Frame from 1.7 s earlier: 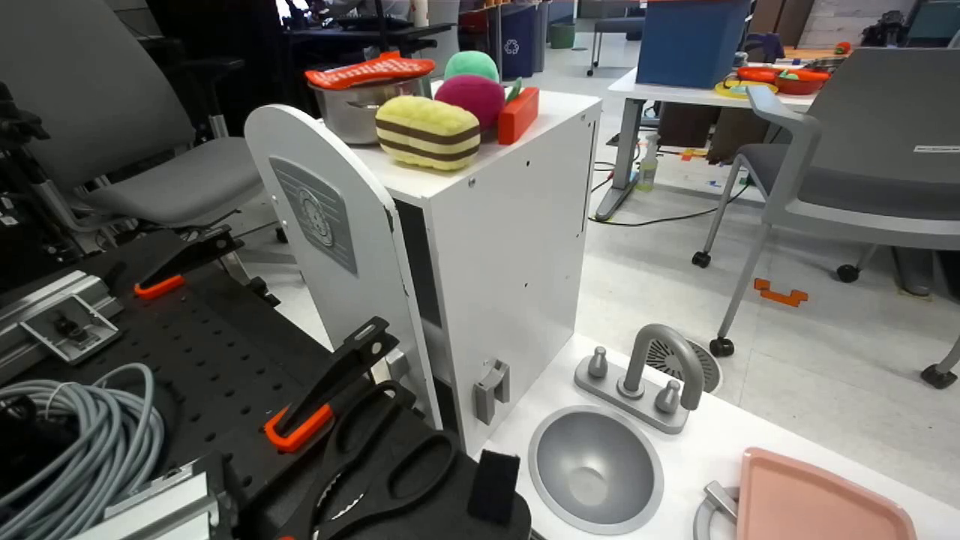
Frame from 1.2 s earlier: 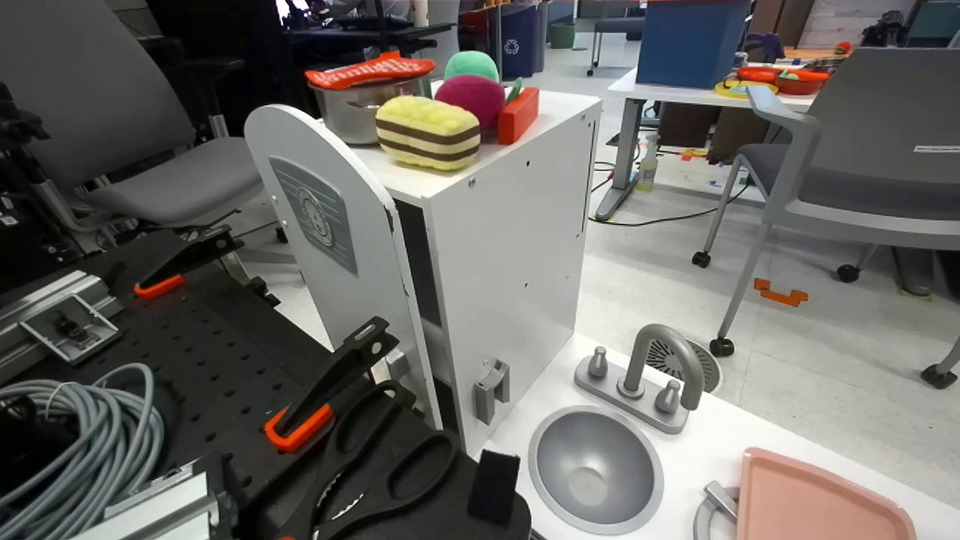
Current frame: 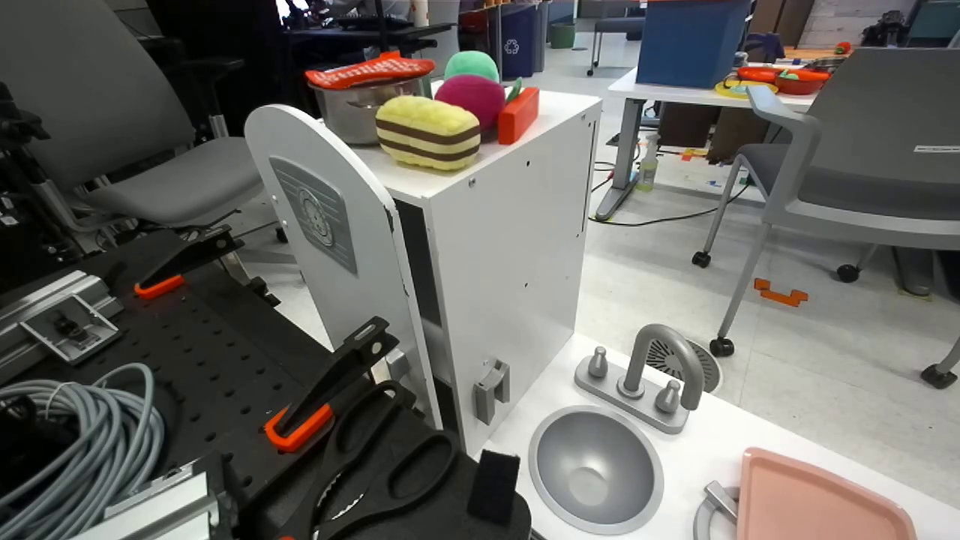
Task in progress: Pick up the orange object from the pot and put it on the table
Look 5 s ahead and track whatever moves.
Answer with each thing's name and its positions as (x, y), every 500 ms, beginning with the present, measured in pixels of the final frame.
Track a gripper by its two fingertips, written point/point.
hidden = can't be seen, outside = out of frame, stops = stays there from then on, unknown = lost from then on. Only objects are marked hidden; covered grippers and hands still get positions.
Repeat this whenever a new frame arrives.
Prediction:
black robot gripper: outside outside (359, 25)/(349, 11) (351, 46)/(341, 29) (346, 58)/(336, 39) (341, 69)/(331, 49) (340, 77)/(329, 57) (348, 76)/(326, 57) (361, 67)/(318, 51) (363, 74)/(317, 59) (364, 83)/(322, 69)

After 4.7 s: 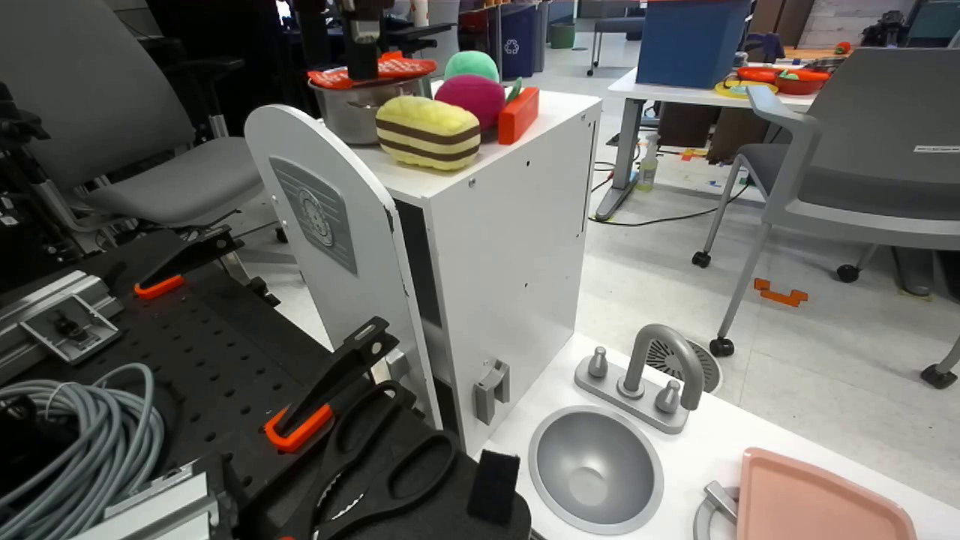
orange plush fish toy: (374, 71) (374, 71) (375, 71) (364, 72) (383, 55) (410, 37) (418, 24) (427, 10) (440, 3) (449, 2) (466, 33)
black robot gripper: (363, 79)/(317, 64) (364, 86)/(326, 73) (350, 90)/(338, 83) (347, 89)/(339, 81) (364, 57)/(357, 51) (389, 19)/(382, 14) outside outside outside outside outside

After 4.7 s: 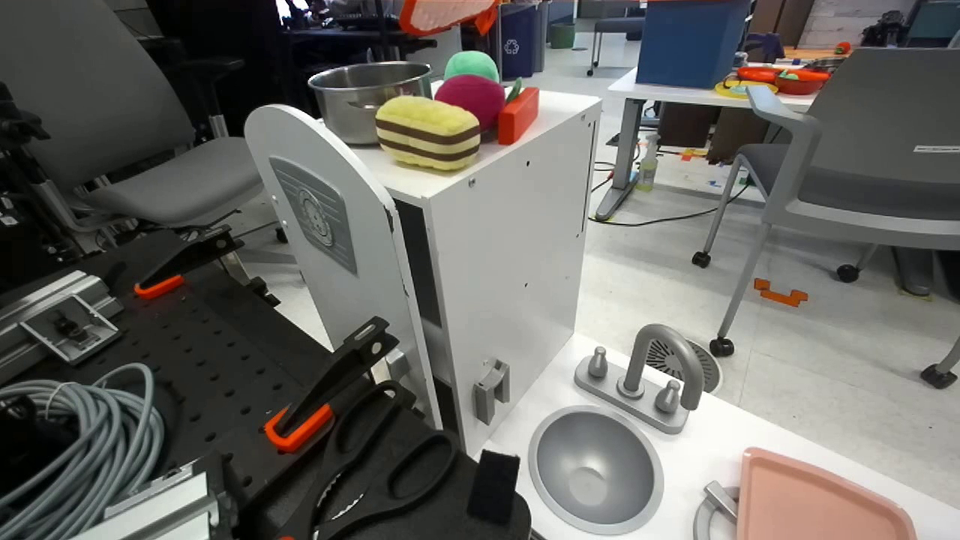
orange plush fish toy: (451, 2) (473, 49) (483, 71) stops

